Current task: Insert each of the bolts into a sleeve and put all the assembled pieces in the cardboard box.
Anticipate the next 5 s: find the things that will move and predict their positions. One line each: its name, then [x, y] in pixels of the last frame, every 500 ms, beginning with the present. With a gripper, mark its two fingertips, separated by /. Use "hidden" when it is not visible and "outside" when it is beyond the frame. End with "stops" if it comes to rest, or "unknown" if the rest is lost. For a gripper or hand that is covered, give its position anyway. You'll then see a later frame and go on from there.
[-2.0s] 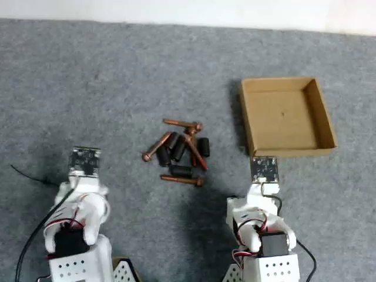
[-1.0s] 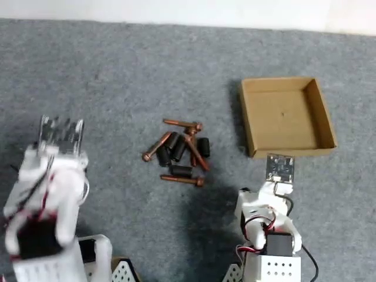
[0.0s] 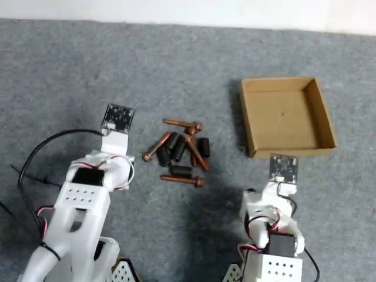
copper bolt: [196, 152] [196, 152] [196, 152] [196, 152] [197, 150] [201, 146] stops
right gripper: [248, 190]/[253, 189] [234, 172]/[239, 172] [217, 157]/[222, 156] [199, 147]/[205, 146] [202, 148]/[209, 147] [206, 142]/[219, 141] [207, 143]/[223, 142] [207, 146]/[223, 146] [207, 149]/[222, 149] [209, 149]/[222, 148] [213, 145]/[226, 144]

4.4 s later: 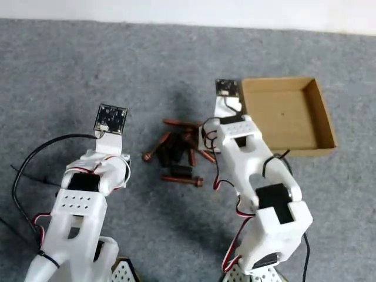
black sleeve: hidden hidden hidden [227, 140] [235, 137] [247, 135] [247, 130] stops
left gripper: [109, 159]/[116, 160] [113, 156]/[121, 156] [118, 153]/[127, 152] [122, 150]/[132, 148] [149, 144]/[163, 140] [173, 144]/[190, 138] [189, 147]/[204, 139] [186, 150]/[200, 143] [186, 149]/[200, 142] [189, 149]/[201, 143] [191, 146]/[200, 142]
right gripper: [209, 149]/[221, 149] [212, 146]/[225, 145] [216, 143]/[229, 142] [220, 140]/[233, 138] [228, 136]/[242, 135] [239, 133]/[254, 137] [240, 128]/[255, 132] stops

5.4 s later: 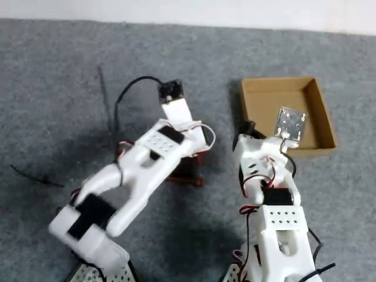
black sleeve: [247, 130] [236, 133] [220, 136] [192, 144] [171, 154] [173, 155] [176, 156] [177, 155] [177, 155] [181, 153] [203, 144]
copper bolt: [192, 145] [173, 136] [157, 130] [149, 130] [150, 132] [156, 137] [164, 143] [173, 151] [178, 157] [182, 156] [204, 144]
left gripper: [186, 139]/[193, 136] [168, 134]/[176, 132] [153, 129]/[163, 129] [145, 127]/[155, 125] [145, 129]/[155, 126] [150, 134]/[160, 131] [157, 139]/[167, 137] [164, 144]/[177, 143] [160, 139]/[185, 141] [145, 132]/[166, 131] [122, 123]/[129, 124]
right gripper: [240, 128]/[255, 132] [229, 131]/[244, 132] [213, 134]/[227, 132] [184, 143]/[198, 139] [162, 155]/[177, 148] [165, 155]/[179, 148] [168, 155]/[181, 147] [170, 155]/[183, 146] [170, 155]/[183, 146] [175, 152]/[187, 144] [196, 139]/[210, 135]

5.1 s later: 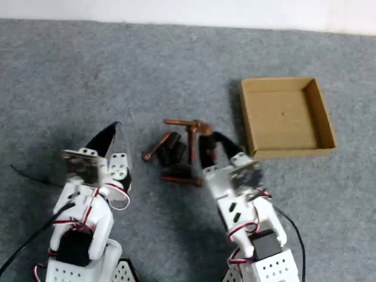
black sleeve: [207, 142] [237, 137] hidden hidden hidden [280, 118] stops
copper bolt: [208, 142] [238, 138] [271, 116] hidden hidden [277, 123] stops
left gripper: [117, 122]/[121, 123] [123, 120]/[127, 121] [124, 119]/[127, 121] [125, 119]/[128, 121] [125, 119]/[128, 121] [125, 119]/[128, 121] [104, 117]/[108, 119] [81, 117]/[85, 119] stops
right gripper: [200, 137]/[215, 133] [230, 133]/[246, 132] [266, 110]/[278, 116] [273, 113]/[286, 120] [266, 109]/[282, 116] [209, 130]/[226, 132] [177, 150]/[191, 144] [172, 155]/[186, 148] [171, 154]/[185, 149] [169, 150]/[185, 148] [170, 151]/[185, 149]

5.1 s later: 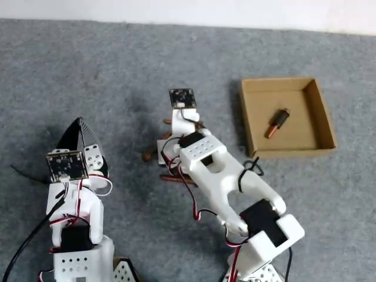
black sleeve: hidden hidden hidden hidden [183, 157] [184, 157] [185, 157] [187, 157] [186, 157] hidden [212, 135]
left gripper: [79, 117]/[83, 119] [79, 116]/[82, 118] [79, 116]/[82, 118] [79, 116]/[82, 118] [79, 116]/[82, 118] [79, 116]/[82, 118] [79, 116]/[82, 118] [79, 116]/[82, 118] [79, 116]/[83, 118] [85, 116]/[90, 117] [101, 117]/[110, 117]
right gripper: [171, 152]/[186, 150] [171, 152]/[186, 150] [172, 152]/[186, 151] [174, 154]/[188, 154] [177, 155]/[191, 156] [178, 156]/[192, 157] [179, 156]/[192, 157] [180, 156]/[193, 157] [183, 153]/[196, 154] [195, 137]/[209, 137] [204, 133]/[219, 131]

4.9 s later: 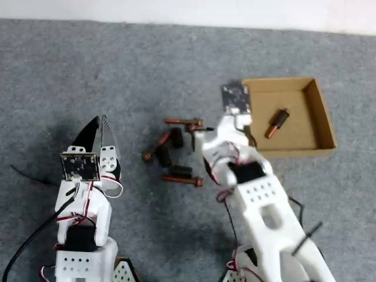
black sleeve: [207, 133] [233, 142] [238, 146] [242, 146] [244, 145] [246, 144] [247, 143] [247, 143] [247, 143] [246, 143] [238, 146]
copper bolt: [200, 141] [200, 141] [200, 141] [200, 141] [200, 141] [200, 141] [200, 141] [196, 140] [192, 138] [186, 136] [175, 131]
left gripper: [98, 116]/[105, 115] [117, 123]/[133, 123] [139, 126]/[155, 129] [160, 122]/[178, 122] [170, 127]/[186, 126] [180, 132]/[195, 131] [190, 137]/[203, 136] [188, 134]/[199, 133] [186, 130]/[195, 130] [182, 127]/[190, 127] [171, 124]/[180, 123]
right gripper: [199, 132]/[213, 130] [225, 137]/[240, 138] [230, 140]/[245, 141] [234, 141]/[250, 142] [236, 140]/[251, 141] [238, 139]/[253, 140] [240, 138]/[254, 139] [240, 138]/[254, 139] [240, 138]/[254, 139] [238, 139]/[253, 139] [230, 142]/[245, 142]

